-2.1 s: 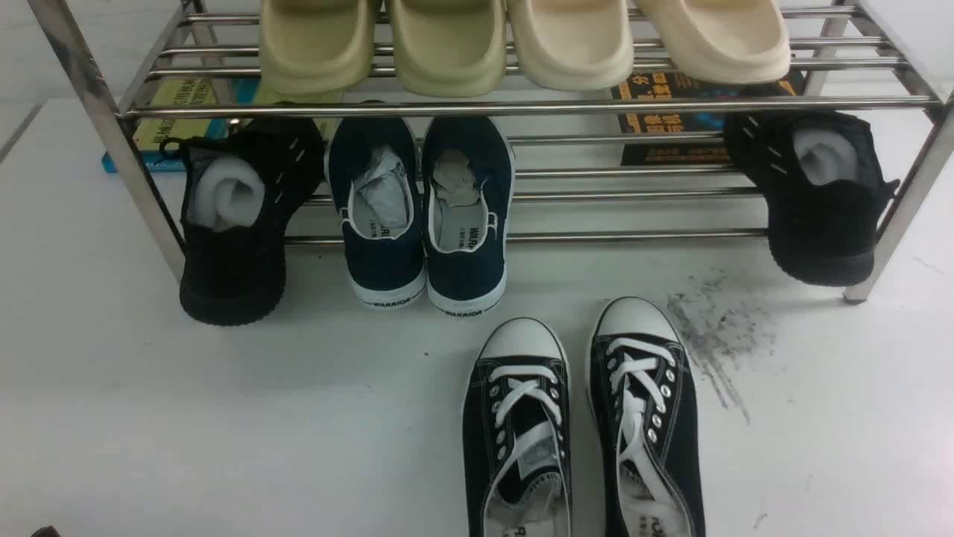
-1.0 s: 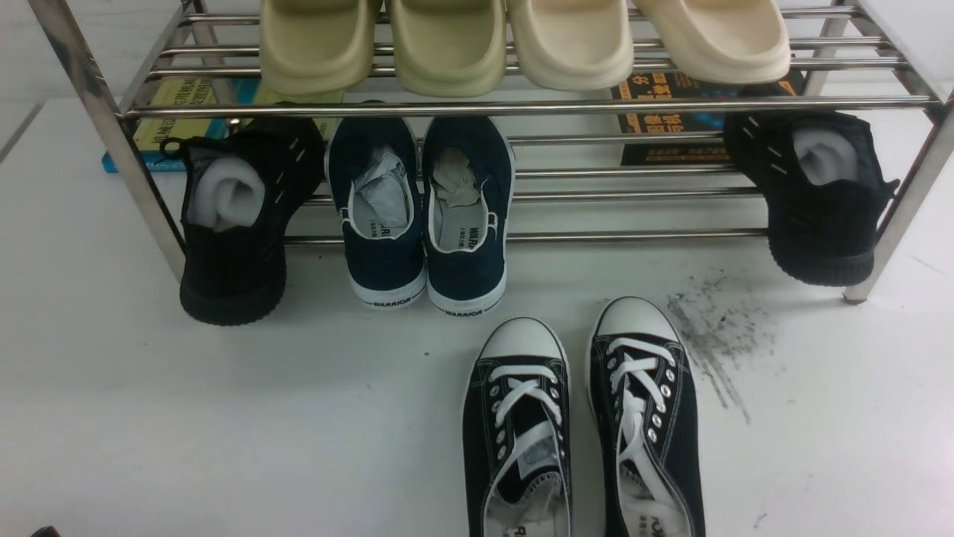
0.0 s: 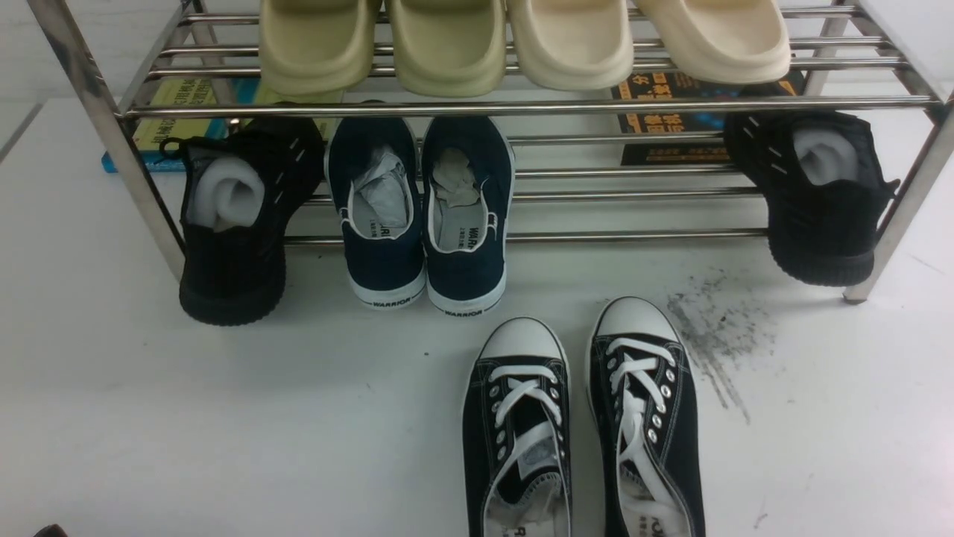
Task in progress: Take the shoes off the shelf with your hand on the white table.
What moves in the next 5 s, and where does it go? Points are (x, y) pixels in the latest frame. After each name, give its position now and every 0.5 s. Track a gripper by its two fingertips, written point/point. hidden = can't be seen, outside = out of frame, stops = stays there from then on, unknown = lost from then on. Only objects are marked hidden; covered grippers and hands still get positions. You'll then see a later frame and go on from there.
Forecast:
navy slip-on shoe: (379, 206) (379, 206) (379, 206) (379, 206) (379, 206) (379, 206) (379, 206) (379, 206) (379, 208) (379, 210) (364, 223)
robot's left gripper: outside outside/(118, 520) (115, 527)/(118, 520) (122, 437)/(126, 435) (304, 283)/(313, 281) (304, 235)/(351, 225) (334, 214)/(379, 207) (332, 232)/(376, 228) (335, 231)/(369, 227) (353, 223)/(359, 222) (316, 204)/(323, 203)

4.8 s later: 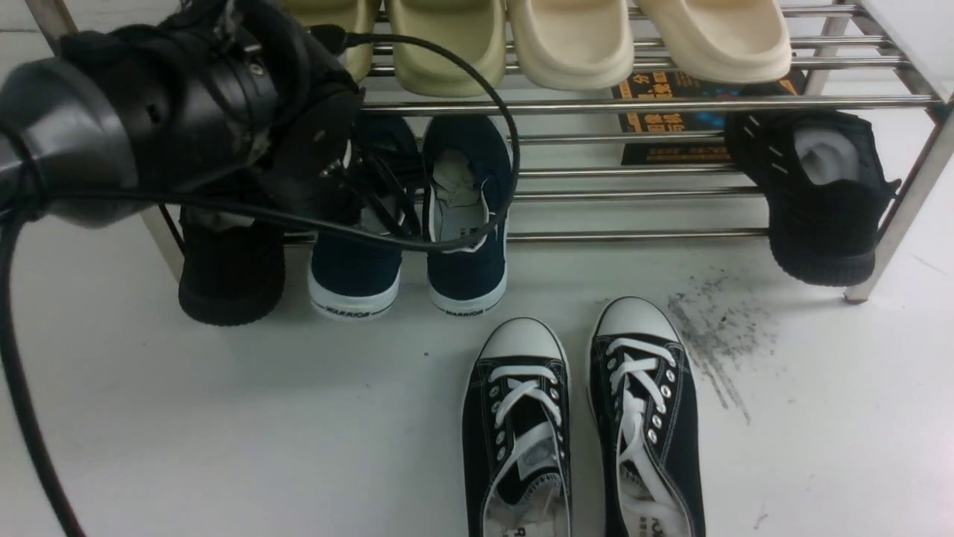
navy slip-on shoe: (365, 215) (363, 235) (306, 304) (295, 483) (246, 445) (252, 449) (264, 447) (273, 445) stops
robot's left gripper: (327, 209)/(333, 208) (323, 215)/(330, 214) (204, 237)/(212, 236) (184, 527)/(192, 525) (172, 501)/(179, 498) (181, 493)/(188, 490) (209, 506)/(217, 503) (192, 507)/(223, 498) (151, 433)/(195, 416) (197, 321)/(197, 321) (337, 240)/(363, 236)

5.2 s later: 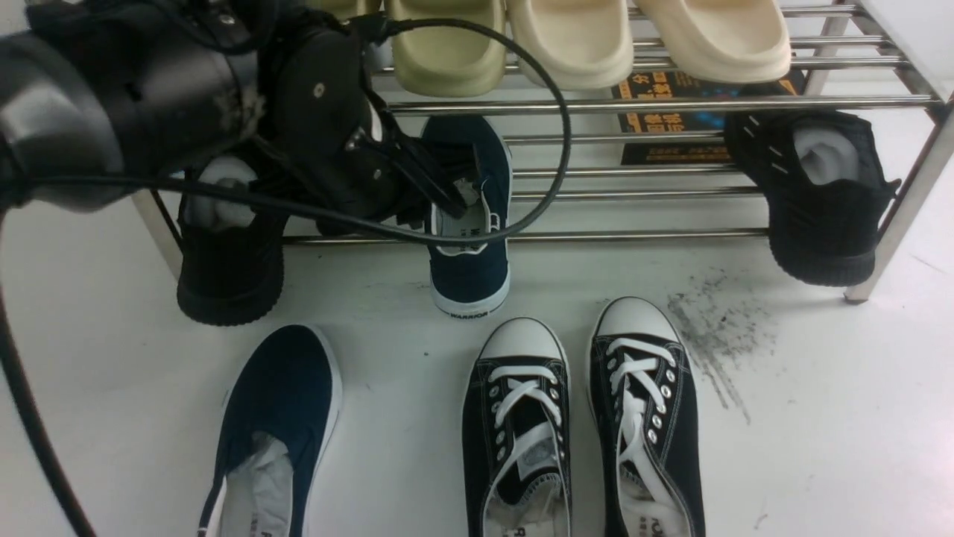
navy slip-on shoe: (467, 213) (456, 222) (446, 231) (433, 267) (417, 346) (401, 425) (400, 439) stops
robot's left gripper: (376, 219)/(413, 212) (411, 239)/(448, 232) (432, 233)/(441, 231) (368, 244)/(371, 244) (327, 411)/(331, 410) (354, 446)/(358, 445) (338, 452)/(381, 441) (183, 387)/(215, 386) (86, 467)/(86, 467) (142, 452)/(143, 452) (187, 472)/(190, 472)

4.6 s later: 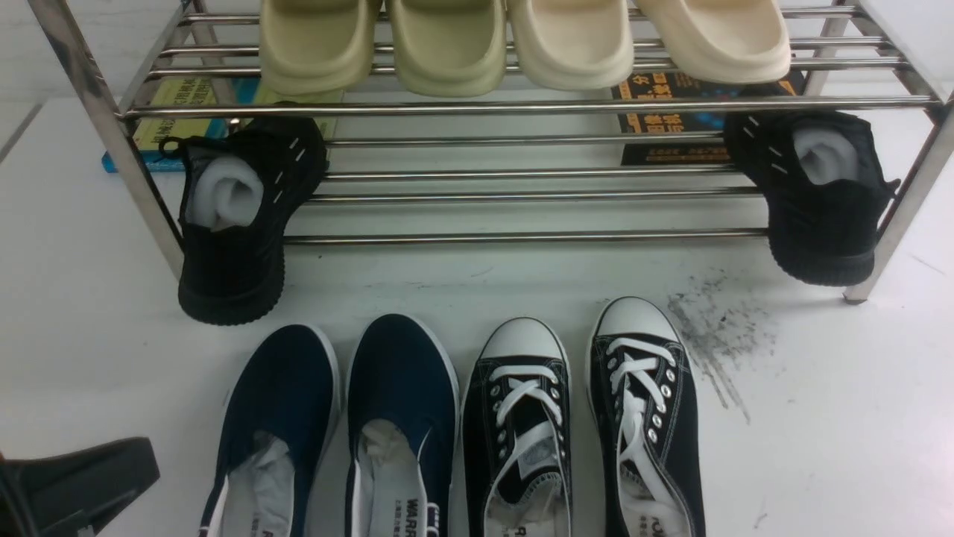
robot's left gripper: (141, 453)/(143, 453) (217, 502)/(220, 502) (149, 505)/(154, 506) outside outside outside outside stops

